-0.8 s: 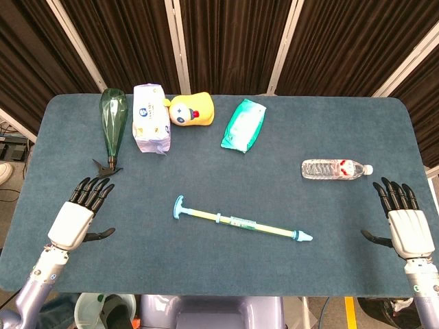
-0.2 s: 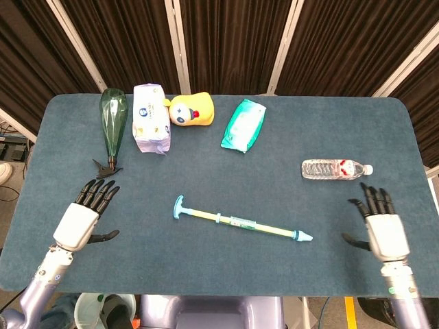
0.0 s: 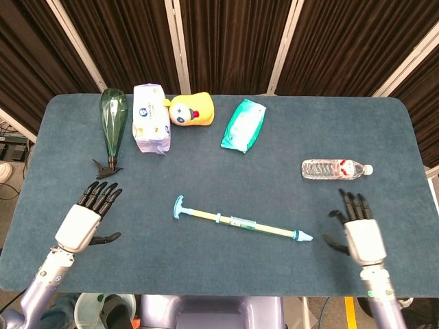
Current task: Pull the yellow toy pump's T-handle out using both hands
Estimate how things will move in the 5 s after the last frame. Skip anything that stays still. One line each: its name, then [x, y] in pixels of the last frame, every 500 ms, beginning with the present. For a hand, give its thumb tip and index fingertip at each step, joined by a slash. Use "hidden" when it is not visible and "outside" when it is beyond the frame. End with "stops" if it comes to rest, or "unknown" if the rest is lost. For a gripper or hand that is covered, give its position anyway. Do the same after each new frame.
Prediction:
yellow and blue toy pump: [241, 223] [241, 223] [241, 223] [241, 224] [244, 221] [245, 221] [246, 222] [242, 223] [242, 219] [246, 215] [250, 209]
left robot hand: [121, 234]/[122, 189] [119, 236]/[121, 191] [119, 235]/[120, 191] [118, 233]/[119, 188] [117, 233]/[119, 188] [117, 233]/[119, 188] [138, 219]/[141, 197] [181, 220]/[185, 196] [197, 219]/[197, 204] [195, 212]/[195, 203] [188, 208]/[187, 201]
right robot hand: [323, 235]/[329, 215] [290, 246]/[291, 230] [283, 241]/[284, 225] [283, 238]/[284, 225] [284, 239]/[287, 224] [285, 238]/[289, 225] [286, 239]/[289, 227] [283, 240]/[287, 226] [285, 236]/[288, 222] [294, 229]/[298, 215] [305, 219]/[311, 207]

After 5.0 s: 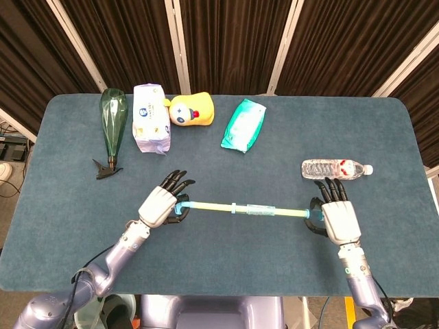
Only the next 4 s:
yellow and blue toy pump: [250, 209] [259, 206] [262, 203] [262, 198] [263, 196] [264, 195] [266, 193] [265, 200] [265, 200]
left robot hand: [188, 208]/[187, 201] [182, 210]/[182, 202] [176, 212]/[175, 204] [167, 211]/[165, 202] [163, 212]/[162, 204] [162, 212]/[161, 203] [163, 216]/[164, 188] [158, 215]/[160, 173] [132, 224]/[134, 180]
right robot hand: [305, 219]/[311, 207] [320, 212]/[327, 201] [332, 204]/[339, 193] [340, 195]/[347, 184] [347, 190]/[354, 179] [351, 189]/[358, 177] [357, 194]/[365, 168] [357, 215]/[364, 175] [364, 215]/[378, 167]

